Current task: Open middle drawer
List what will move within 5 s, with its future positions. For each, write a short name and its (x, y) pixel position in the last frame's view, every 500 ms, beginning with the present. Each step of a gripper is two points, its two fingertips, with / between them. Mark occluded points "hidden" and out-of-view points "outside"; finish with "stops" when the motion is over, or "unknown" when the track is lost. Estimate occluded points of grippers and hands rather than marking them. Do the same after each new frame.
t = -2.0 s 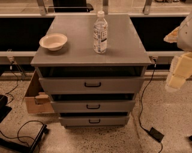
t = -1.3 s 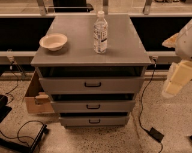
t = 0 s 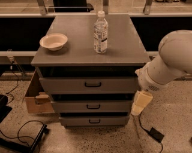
robot gripper: (136, 72)/(135, 114) (133, 75)/(132, 116) (124, 85)/(124, 125) (116, 94)/(117, 131) (112, 96)/(112, 132) (110, 96)/(110, 131) (110, 96)/(111, 131) (113, 97)/(114, 128) (116, 97)/(117, 126) (116, 98)/(117, 124) (116, 100)/(116, 121)

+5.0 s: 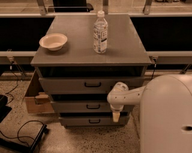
gray middle drawer: (93, 105) (93, 105) (93, 105) (93, 106) (93, 106) (93, 106) (93, 106) (93, 106) (93, 108) (93, 109) (93, 110)
robot gripper: (116, 100)/(116, 121) (115, 104)/(115, 114) (115, 105)/(115, 110) (115, 106)/(116, 110) (115, 106)/(116, 110) (115, 106)/(115, 112) (115, 104)/(115, 117) (115, 100)/(114, 125) (114, 105)/(114, 127) (114, 110)/(114, 127) (114, 113)/(114, 123)

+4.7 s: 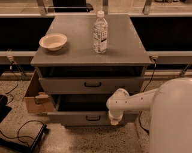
gray middle drawer: (93, 110) (93, 110) (93, 110) (93, 111) (93, 111) (93, 112) (93, 113) stops
robot gripper: (114, 112)/(114, 124) (113, 113)/(114, 122) (113, 114)/(114, 121) (113, 114)/(114, 121) (113, 115)/(114, 121) (113, 116)/(114, 122) (113, 116)/(114, 123) (113, 117)/(114, 124) (113, 114)/(113, 128) (113, 110)/(113, 134) (114, 114)/(113, 136)

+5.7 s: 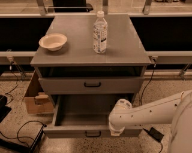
gray middle drawer: (93, 117) (93, 118) (93, 120) (93, 121) (93, 123) (93, 124) (93, 125) (93, 126) stops
robot gripper: (114, 126)/(115, 134) (115, 128)/(115, 135) (116, 131)/(116, 138) (116, 134)/(117, 141) (117, 136)/(118, 143) (118, 140)/(119, 146) (119, 143)/(120, 149) (120, 145)/(120, 151) (120, 146)/(121, 152) (121, 147)/(121, 152) (121, 142)/(121, 152)

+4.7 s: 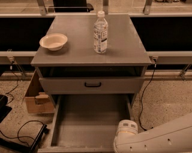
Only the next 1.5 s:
robot gripper: (121, 147)/(121, 152) (121, 140)/(122, 152) (119, 129)/(124, 152) (132, 111)/(133, 143)

